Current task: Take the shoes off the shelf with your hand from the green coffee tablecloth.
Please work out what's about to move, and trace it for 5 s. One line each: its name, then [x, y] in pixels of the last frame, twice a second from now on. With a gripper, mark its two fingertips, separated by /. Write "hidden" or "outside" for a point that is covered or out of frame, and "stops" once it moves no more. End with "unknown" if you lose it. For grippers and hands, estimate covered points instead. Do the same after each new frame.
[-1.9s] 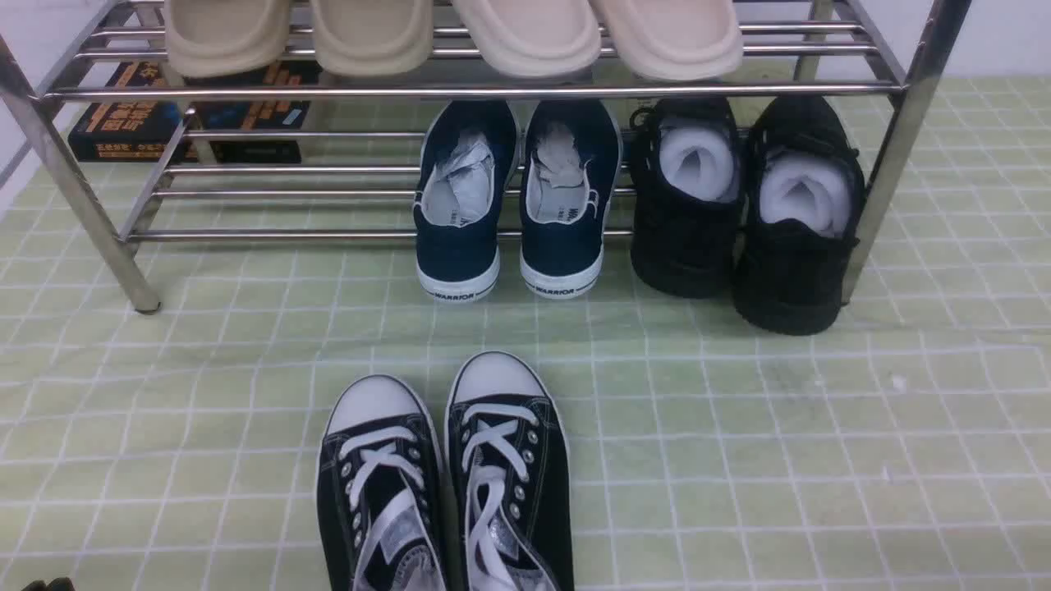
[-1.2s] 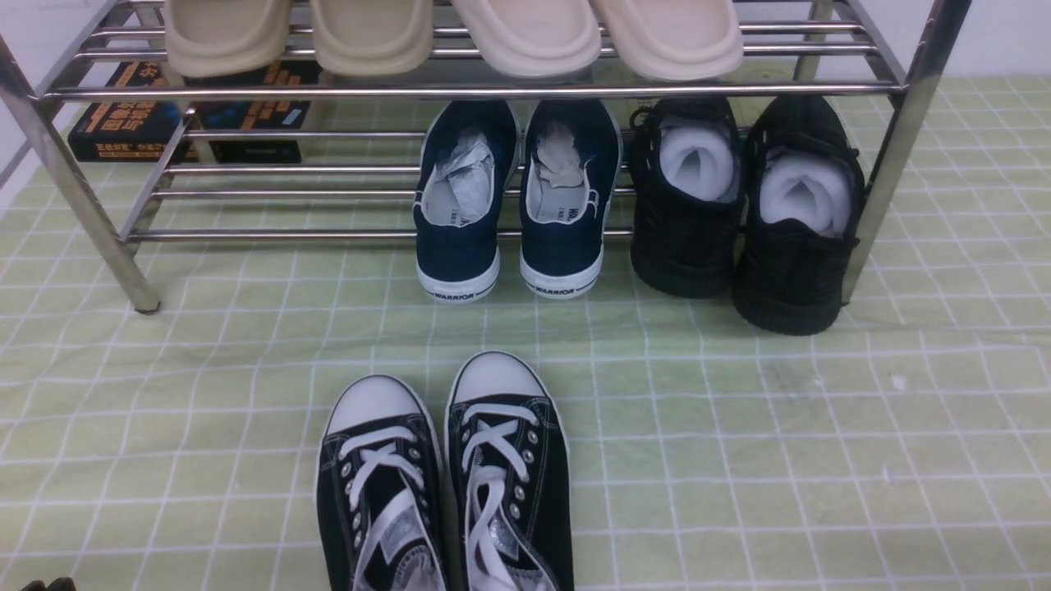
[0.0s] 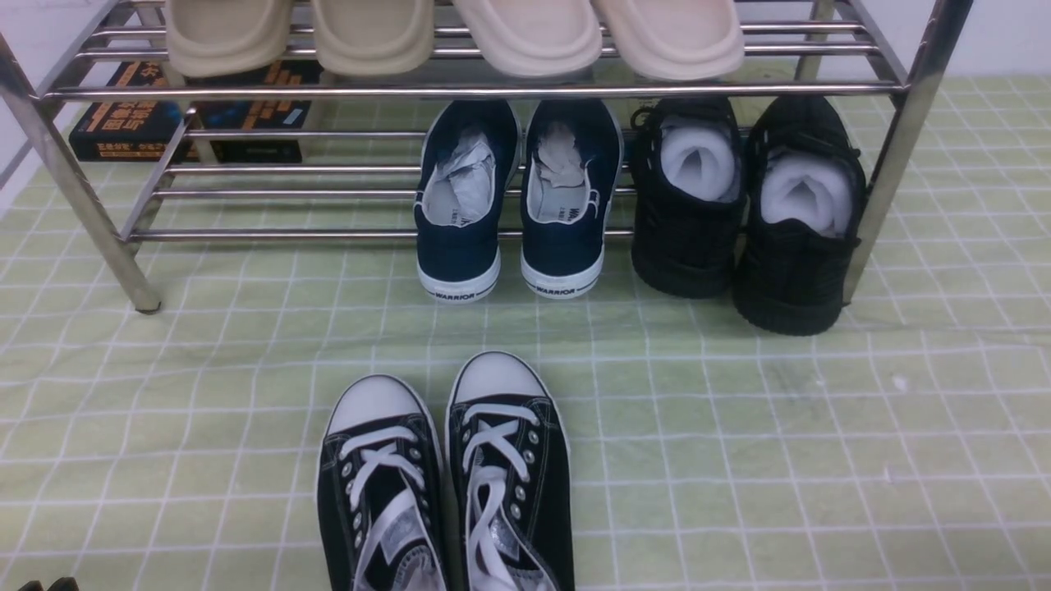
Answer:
navy canvas slip-on shoe: [463, 199] [463, 199] [463, 199] [463, 199] [463, 199] [463, 199] [465, 207] [427, 227] [437, 207] [678, 434] [686, 460]
robot's right gripper: outside outside [888, 417]/[890, 417] [515, 367]/[529, 362] [320, 231]/[395, 210] [329, 228]/[394, 203] [375, 228]/[384, 224] [323, 246]/[332, 238] [288, 219]/[301, 208] [608, 522]/[618, 511] [567, 511]/[576, 502]

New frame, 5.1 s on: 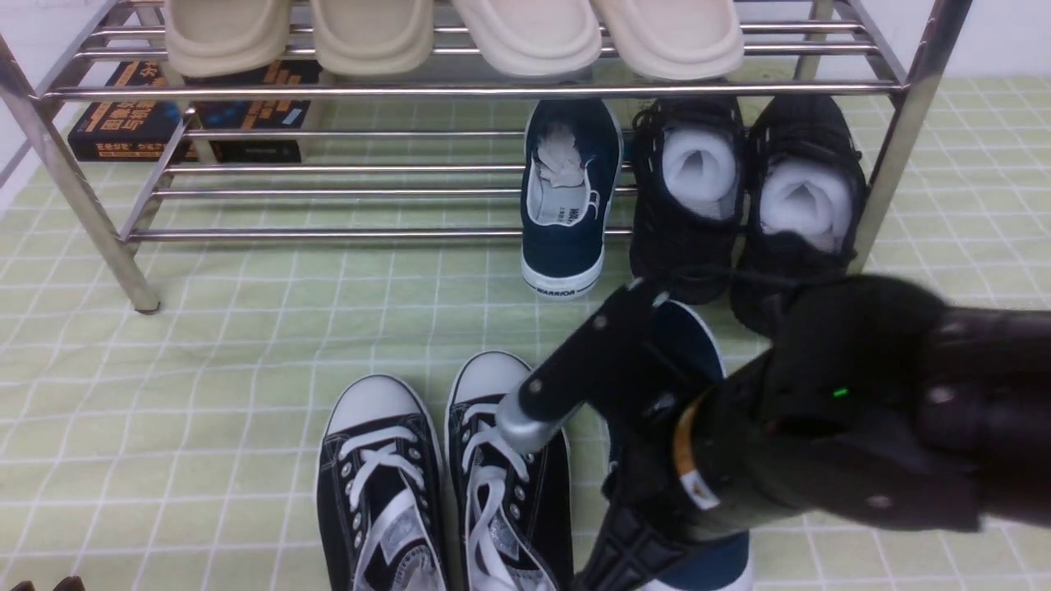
navy canvas slip-on shoe: [677, 455] [657, 473] [647, 479] stops
navy canvas slip-on shoe: [568, 195] [568, 195] [568, 195] [568, 195] [568, 195] [568, 195] [569, 202] [571, 212] [627, 221] [693, 272] [774, 384]
robot's right gripper: [562, 518]/[571, 509] [548, 545]/[557, 536] [519, 576]/[568, 548] [441, 340]/[503, 307] [452, 227]/[504, 210] [430, 200]/[478, 183] [473, 211]/[511, 202] [491, 220]/[497, 218] [406, 179]/[413, 177] [722, 329]/[729, 325] [807, 472]/[815, 470]

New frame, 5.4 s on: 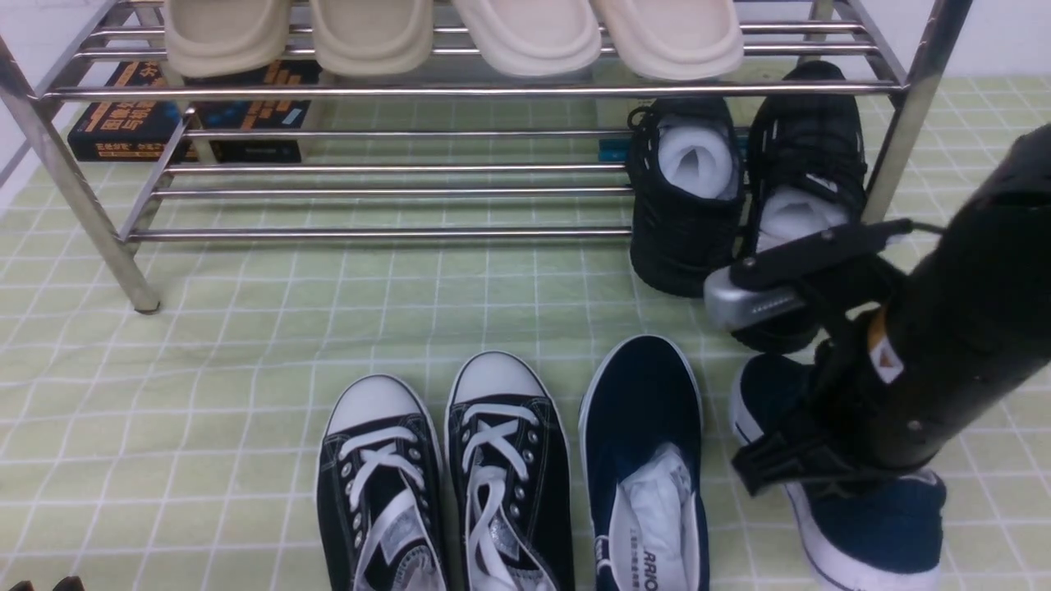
navy canvas slip-on shoe: [839, 474] [800, 483] [782, 486] [777, 486] stops
robot's right gripper: [743, 472]/[751, 469] [697, 503]/[709, 501] [660, 497]/[709, 478] [995, 309]/[995, 309] [1002, 446]/[1002, 446] [942, 488]/[943, 487] [946, 509]/[949, 507] outside outside stops

